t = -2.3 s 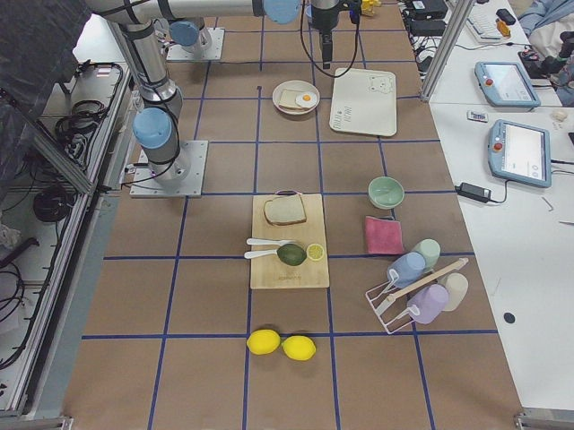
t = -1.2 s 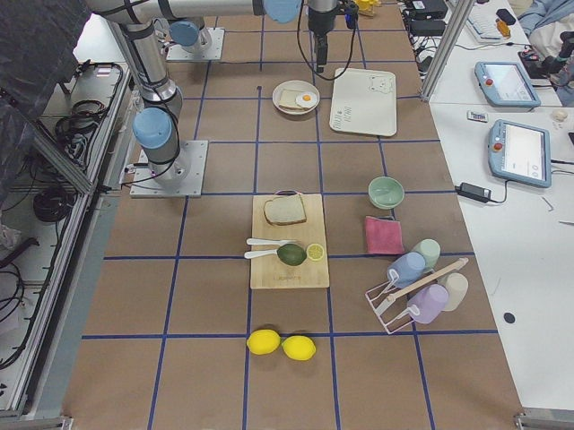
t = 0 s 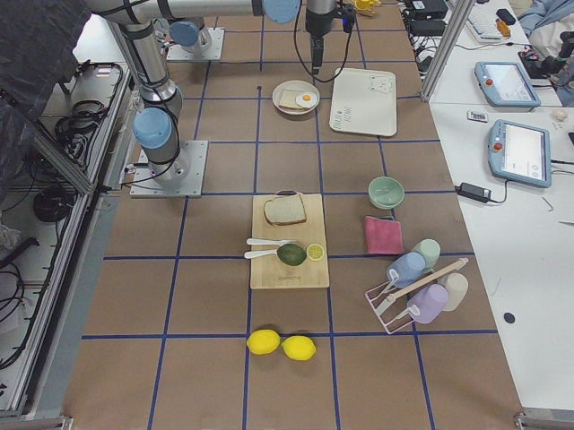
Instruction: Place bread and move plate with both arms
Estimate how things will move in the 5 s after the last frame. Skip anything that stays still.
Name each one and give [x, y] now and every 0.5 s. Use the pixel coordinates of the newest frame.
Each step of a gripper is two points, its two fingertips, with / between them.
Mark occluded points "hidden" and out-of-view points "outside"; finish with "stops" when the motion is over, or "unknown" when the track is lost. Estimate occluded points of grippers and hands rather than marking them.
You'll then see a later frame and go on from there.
robot's right gripper: [314, 56]/[315, 74] [314, 60]/[315, 78] [313, 61]/[314, 79] [313, 61]/[313, 79] [313, 61]/[313, 79] [314, 60]/[314, 78] [310, 77]/[311, 93] [303, 135]/[307, 153] [287, 182]/[293, 201] [279, 197]/[285, 210] [279, 200]/[282, 208]

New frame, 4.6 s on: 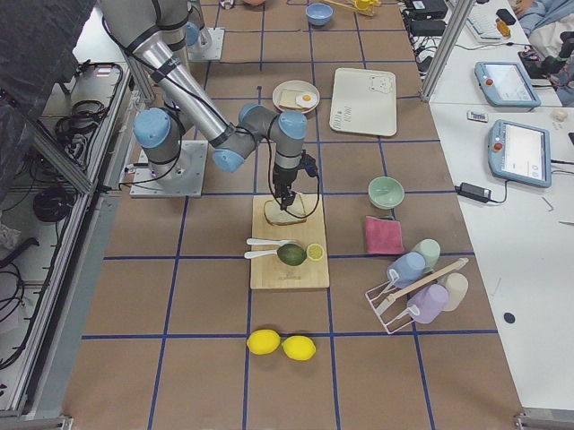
slice of bread: [285, 210] [285, 210] [285, 210] [285, 210] [286, 210] [288, 208] [304, 181] [314, 148] [312, 104] [306, 88] [302, 90]
robot's right gripper: [277, 199]/[283, 211] [279, 199]/[283, 207] [279, 198]/[282, 205] [277, 197]/[280, 204] [279, 201]/[279, 202] [282, 200]/[282, 201] [299, 177]/[299, 178] [316, 108]/[316, 108] [312, 74]/[312, 74] [301, 76]/[301, 77] [297, 79]/[297, 80]

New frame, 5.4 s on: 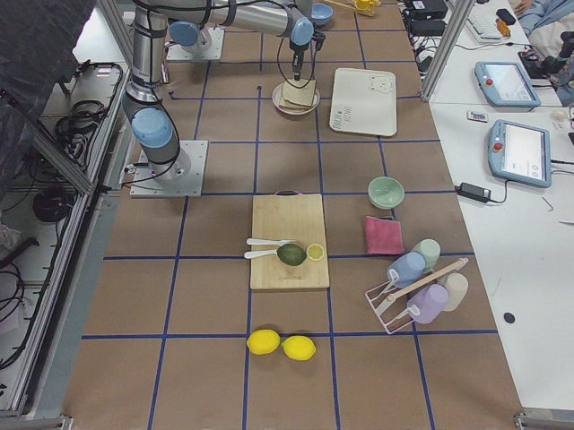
slice of bread: [299, 92] [299, 93] [299, 94] [299, 95] [299, 95] [299, 95] [299, 95] [299, 95] [299, 96] [299, 97] [313, 94]
white plate with bread and egg: [296, 98] [296, 98] [296, 98] [296, 98] [296, 98] [296, 98] [296, 98] [296, 98] [296, 99] [297, 99] [310, 96]
robot's left gripper: outside outside outside [295, 4]/[295, 14] [302, 34]/[302, 43] [307, 59]/[306, 67] [307, 73]/[305, 81] [303, 77]/[300, 84] [302, 81]/[300, 86] [301, 84]/[300, 85] [307, 75]/[307, 76]
robot's right gripper: [297, 81]/[297, 81] [302, 73]/[300, 80] [312, 64]/[311, 79] [309, 59]/[311, 76] [308, 60]/[310, 78] [313, 54]/[314, 73] [314, 53]/[315, 72] [313, 56]/[314, 75] stops

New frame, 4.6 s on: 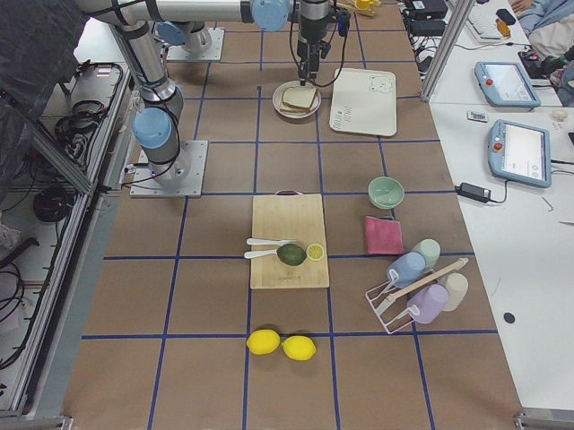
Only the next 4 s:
slice of bread: [300, 98] [318, 93] [337, 88] [354, 84] [361, 94] [365, 99] stops
white plate with bread and egg: [297, 99] [315, 95] [333, 90] [351, 86] [358, 96] [362, 102] stops
robot's left gripper: [301, 83]/[301, 84] [310, 71]/[310, 71] [332, 63]/[332, 64] [353, 71]/[353, 71] [358, 79]/[358, 80] [361, 79]/[361, 81] [360, 55]/[363, 62] [344, 16]/[347, 27] outside/[324, 3]

